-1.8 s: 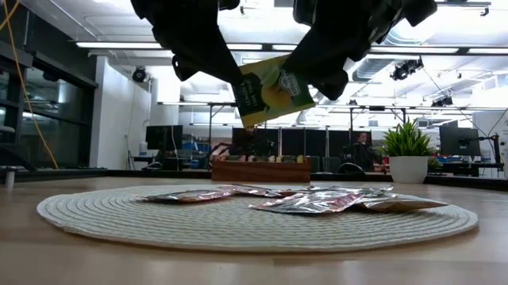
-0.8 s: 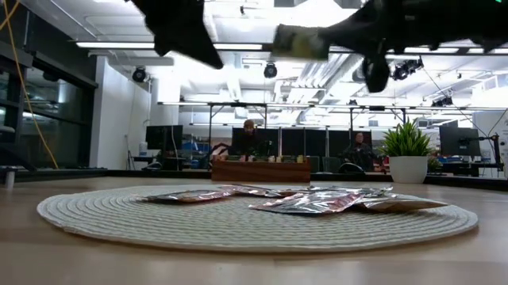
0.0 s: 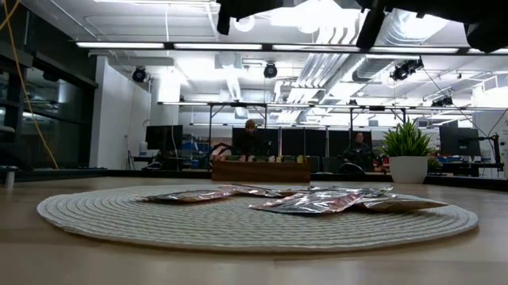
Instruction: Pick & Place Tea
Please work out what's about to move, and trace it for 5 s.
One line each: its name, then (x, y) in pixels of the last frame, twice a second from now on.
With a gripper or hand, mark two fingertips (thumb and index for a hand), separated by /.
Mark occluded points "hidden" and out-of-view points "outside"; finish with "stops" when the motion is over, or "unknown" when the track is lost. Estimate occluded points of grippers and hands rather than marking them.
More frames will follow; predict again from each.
green and yellow tea packet: hidden hidden hidden hidden hidden hidden (291, 68) (294, 112) (293, 133) (288, 147) (290, 154)
robot's left gripper: outside outside outside outside outside outside (269, 56)/(269, 56) (283, 93)/(283, 93) (285, 114)/(285, 114) (281, 120)/(281, 120) (283, 133)/(283, 133)
robot's right gripper: outside outside outside outside outside outside (372, 21)/(373, 28) (374, 21)/(374, 29) (375, 24)/(374, 33) (374, 29)/(374, 37) (374, 30)/(374, 38)

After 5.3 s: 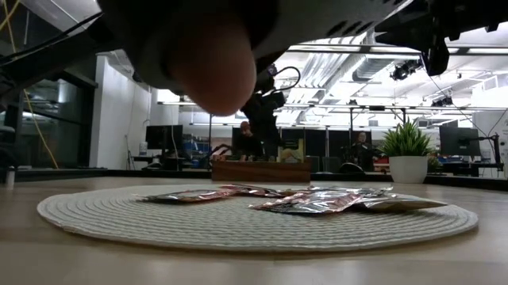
green and yellow tea packet: (290, 154) (291, 168) stops
human hand: (224, 109)/(181, 67) (189, 41)/(163, 14) outside outside outside outside outside outside outside outside outside
robot's left gripper: (282, 134)/(282, 134) (279, 136)/(282, 134) (278, 122)/(278, 122) (315, 104)/(315, 104) (340, 113)/(340, 113) (335, 125)/(335, 125) (328, 121)/(328, 121) (322, 117)/(322, 117) (346, 104)/(346, 104) (347, 129)/(347, 129) (342, 153)/(342, 153)
robot's right gripper: (374, 30)/(374, 38) (374, 30)/(374, 39) (381, 57)/(381, 64) (404, 86)/(403, 94) (416, 127)/(415, 134) (406, 115)/(406, 115) (455, 155)/(455, 156) (419, 118)/(420, 118) (388, 115)/(388, 115) (428, 149)/(428, 149) (436, 148)/(436, 148)

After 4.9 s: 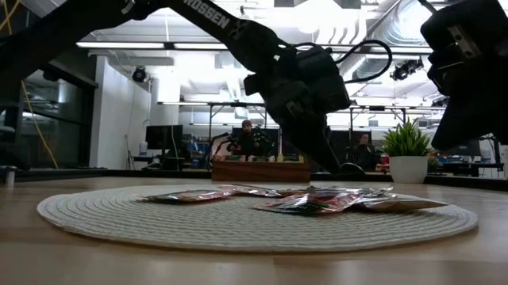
green and yellow tea packet: (359, 192) (354, 190) (353, 188) (357, 188) (359, 188) (359, 188) (360, 189) (363, 189) (362, 179) (357, 149) (357, 82)
round woven placemat: (257, 217) (256, 217) (258, 218) (265, 220) (268, 220) (268, 220) (268, 220) (266, 219) stops
silver foil tea packet: (319, 192) (316, 191) (314, 191) (317, 191) (317, 191) (317, 191) (318, 191) (319, 192) (316, 190) (310, 187) (306, 192)
gold foil tea packet: (398, 204) (399, 205) (402, 205) (410, 206) (414, 207) (414, 207) (413, 206) (410, 206) (407, 205) stops
robot's left gripper: (343, 152)/(343, 152) (341, 157)/(341, 157) (340, 168)/(340, 168) (346, 178)/(346, 178) (346, 178)/(346, 178) (345, 178)/(345, 178) (345, 179)/(345, 179) (338, 172)/(338, 172) (325, 107)/(325, 107) (288, 38)/(288, 38) (306, 11)/(306, 11)
robot's right gripper: (436, 149)/(437, 149) (435, 146)/(435, 146) (424, 138)/(424, 138) (390, 135)/(404, 150) (375, 169)/(401, 193) (373, 178)/(395, 196) (384, 187)/(385, 188) (385, 188)/(385, 188) (387, 189)/(387, 189) (379, 150)/(379, 150) (375, 76)/(375, 76)

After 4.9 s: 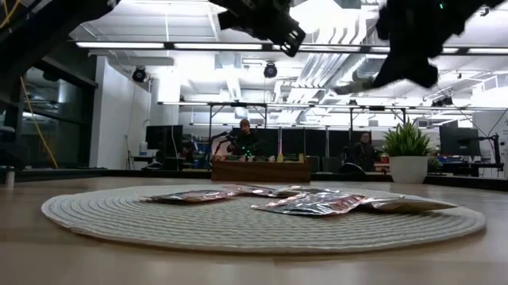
green and yellow tea packet: (355, 85) (364, 70) (360, 82) (329, 104) (297, 127) (295, 134) (292, 141) (291, 148) (291, 148) (292, 148) (292, 153)
robot's left gripper: (297, 6)/(297, 6) (330, 32)/(330, 32) (285, 52)/(285, 51) (225, 81)/(225, 81) (207, 84)/(207, 84) stops
robot's right gripper: (374, 88)/(374, 88) (379, 69)/(379, 69) (374, 79)/(374, 79) (336, 98)/(336, 98) (306, 117)/(306, 117) (306, 124)/(306, 124) (297, 128)/(297, 128) (299, 140)/(299, 140) stops

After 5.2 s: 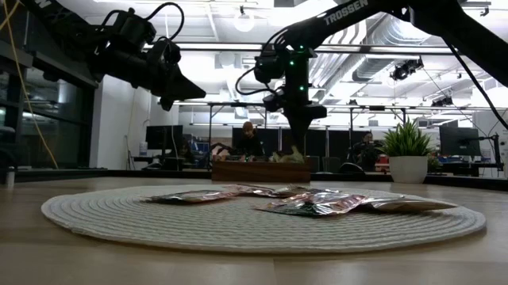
gold foil tea packet: (406, 204) (406, 204) (406, 204) (406, 204) (406, 204) (406, 204) (406, 204) (406, 204) (406, 204) (395, 199) (403, 204)
robot's left gripper: (206, 81)/(206, 81) (206, 81)/(206, 81) (202, 88)/(202, 88) (205, 88)/(205, 88) (208, 86)/(208, 86) (214, 100)/(214, 100) (250, 110)/(251, 106) (272, 125)/(276, 112) (273, 127)/(278, 114) (275, 127)/(281, 113) (273, 143)/(279, 130)
robot's right gripper: (301, 141)/(298, 139) (297, 134)/(297, 133) (290, 126)/(291, 126) (286, 97)/(286, 97) (306, 65)/(306, 65) (317, 86)/(317, 86) (325, 125)/(325, 125) (334, 155)/(334, 155) (331, 182)/(331, 182) (337, 198)/(337, 198) (325, 186)/(325, 186)

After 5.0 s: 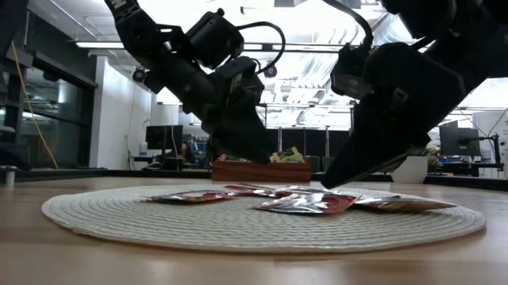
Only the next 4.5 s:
round woven placemat: (264, 219) (264, 219) (258, 219) (250, 219) stops
silver foil tea packet: (306, 192) (306, 191) (302, 190) (295, 191) stops
red foil tea packet: (306, 204) (307, 204) (302, 204) (293, 204) (289, 204) stops
gold foil tea packet: (403, 204) (403, 204) (400, 204) (394, 205) (391, 205) stops
red and dark foil tea packet: (191, 196) (191, 196) (188, 196) (182, 196) stops
robot's left gripper: (273, 143)/(279, 130) (281, 140)/(287, 126) (277, 158)/(286, 143) (279, 156)/(290, 139) (306, 169)/(318, 153) (289, 157)/(301, 147) (279, 162)/(291, 152) (281, 162)/(295, 151) (293, 155)/(307, 141) (281, 162)/(296, 150)
robot's right gripper: (325, 186)/(325, 186) (327, 196)/(327, 196) (330, 203)/(330, 203) (325, 208)/(325, 208) (324, 209)/(324, 209) (326, 210)/(326, 210) (325, 210)/(325, 210) (324, 209)/(324, 209) stops

